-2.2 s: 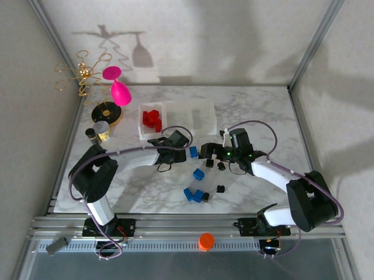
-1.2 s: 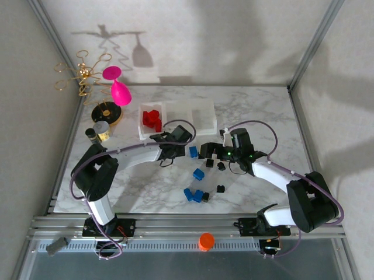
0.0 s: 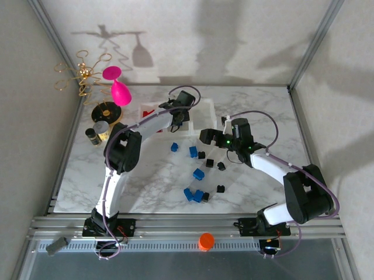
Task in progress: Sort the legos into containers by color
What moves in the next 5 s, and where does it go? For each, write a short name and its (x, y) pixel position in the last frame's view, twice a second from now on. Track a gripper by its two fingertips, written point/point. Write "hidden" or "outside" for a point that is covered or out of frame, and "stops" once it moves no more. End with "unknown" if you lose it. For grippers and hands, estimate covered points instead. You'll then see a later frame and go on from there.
small blue lego brick: (174, 147) hidden hidden hidden hidden hidden hidden hidden hidden hidden (179, 115)
robot's left gripper: (173, 115)/(182, 114) (169, 127)/(179, 126) (168, 145)/(180, 145) (173, 145)/(181, 146) (174, 145)/(179, 146) (176, 129)/(180, 129) (177, 115)/(182, 115) (177, 115)/(183, 114) (175, 115)/(184, 114) (176, 131)/(187, 129) (185, 148)/(197, 146)
robot's right gripper: (201, 135)/(215, 137) (201, 142)/(216, 144) (198, 152)/(214, 153) (199, 151)/(215, 152) (199, 151)/(215, 151) (200, 144)/(215, 146) (203, 139)/(217, 142) (203, 139)/(218, 142) (205, 138)/(219, 141) (211, 145)/(226, 148) (212, 150)/(226, 153)

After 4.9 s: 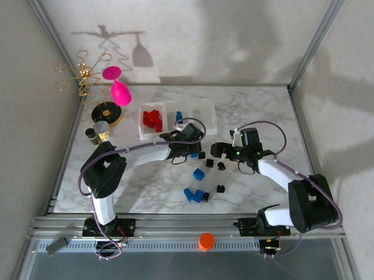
blue lego brick: (193, 152) (193, 152) (193, 153) hidden hidden hidden hidden hidden (173, 116) stops
robot's left gripper: (184, 147)/(196, 145) (188, 149)/(200, 147) (188, 149)/(196, 148) (186, 148)/(193, 147) (173, 121)/(179, 119) (170, 111)/(175, 110) (168, 109)/(177, 107) (171, 116)/(181, 115) (184, 150)/(195, 151) (192, 166)/(205, 169) (194, 170)/(206, 174)
robot's right gripper: (212, 150)/(226, 153) (213, 149)/(227, 152) (212, 149)/(226, 152) (211, 149)/(225, 152) (203, 148)/(216, 150) (203, 146)/(216, 149) (202, 145)/(216, 148) (208, 143)/(222, 147) (215, 155)/(230, 160) (220, 162)/(234, 169) (221, 161)/(235, 169)

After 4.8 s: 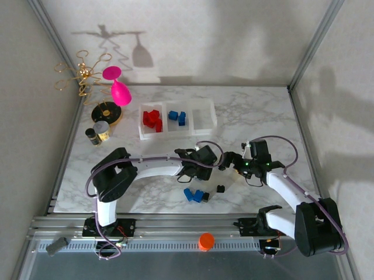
robot's left gripper: (194, 168)/(206, 172) (194, 171)/(204, 175) (194, 167)/(204, 170) (179, 130)/(190, 131) (169, 109)/(179, 109) (170, 107)/(180, 107) (169, 105)/(180, 105) (171, 125)/(183, 125) (176, 167)/(190, 165) (183, 187)/(197, 185) (186, 189)/(196, 187)
robot's right gripper: (221, 161)/(235, 169) (221, 161)/(235, 169) (218, 159)/(232, 165) (210, 149)/(223, 153) (207, 145)/(220, 150) (206, 145)/(219, 150) (206, 142)/(219, 147) (209, 149)/(223, 153) (206, 165)/(221, 168) stops

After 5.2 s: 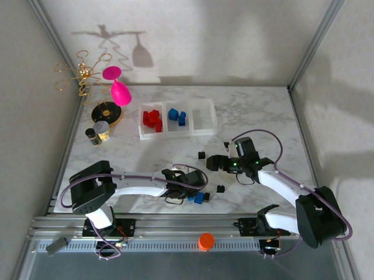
blue lego brick: (189, 195) (189, 195) hidden hidden hidden (182, 114) stops
robot's left gripper: (183, 190)/(193, 189) (185, 190)/(190, 189) (179, 174)/(184, 173) (165, 121)/(171, 119) (171, 105)/(177, 103) (169, 107)/(178, 104) (162, 123)/(174, 119) (152, 154)/(168, 150) (145, 164)/(163, 159) (142, 167)/(160, 161) (140, 169)/(158, 162)
robot's right gripper: (207, 164)/(222, 166) (207, 164)/(222, 166) (206, 163)/(221, 165) (202, 150)/(217, 151) (203, 149)/(218, 151) (202, 147)/(217, 149) (196, 167)/(212, 163) (191, 190)/(205, 181) (192, 201)/(204, 190) (192, 202)/(202, 192) (195, 200)/(202, 192)

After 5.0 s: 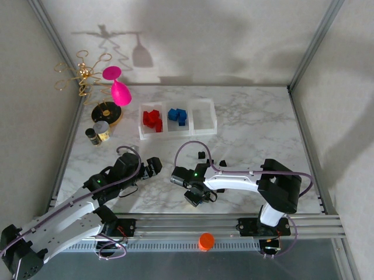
robot's left gripper: (140, 169)/(158, 162) (139, 168)/(157, 161) (142, 161)/(160, 155) (144, 148)/(162, 142) (146, 140)/(163, 133) (146, 136)/(164, 129) (155, 142)/(173, 137) (158, 153)/(176, 148) (157, 152)/(174, 147) (157, 152)/(175, 147) (161, 141)/(180, 136)
robot's right gripper: (195, 200)/(202, 192) (195, 195)/(202, 189) (189, 163)/(196, 159) (182, 129)/(189, 127) (175, 115)/(182, 112) (170, 112)/(183, 107) (185, 125)/(200, 122) (196, 152)/(208, 150) (197, 154)/(205, 152) (198, 151)/(203, 150) (200, 122)/(206, 122)

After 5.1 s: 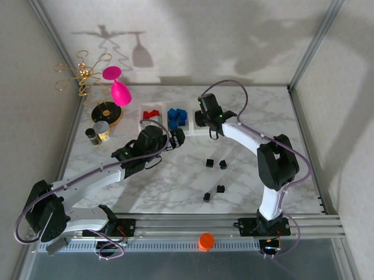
black lego brick: (210, 163) (210, 163) (210, 163) (210, 163) (210, 163) hidden hidden hidden hidden hidden (203, 125)
robot's left gripper: (161, 137)/(180, 132) (158, 131)/(177, 126) (162, 133)/(181, 128) (166, 146)/(184, 143) (163, 152)/(181, 148) (162, 153)/(181, 149) (161, 153)/(180, 149) (157, 141)/(175, 136) (156, 134)/(174, 127) (157, 130)/(175, 123) (160, 131)/(178, 125)
robot's right gripper: (199, 117)/(205, 116) (198, 113)/(206, 112) (201, 117)/(212, 116) (205, 147)/(217, 147) (204, 158)/(214, 159) (206, 161)/(213, 161) (205, 155)/(211, 155) (203, 125)/(209, 125) (199, 116)/(204, 115) (196, 112)/(205, 111) (199, 107)/(210, 107)

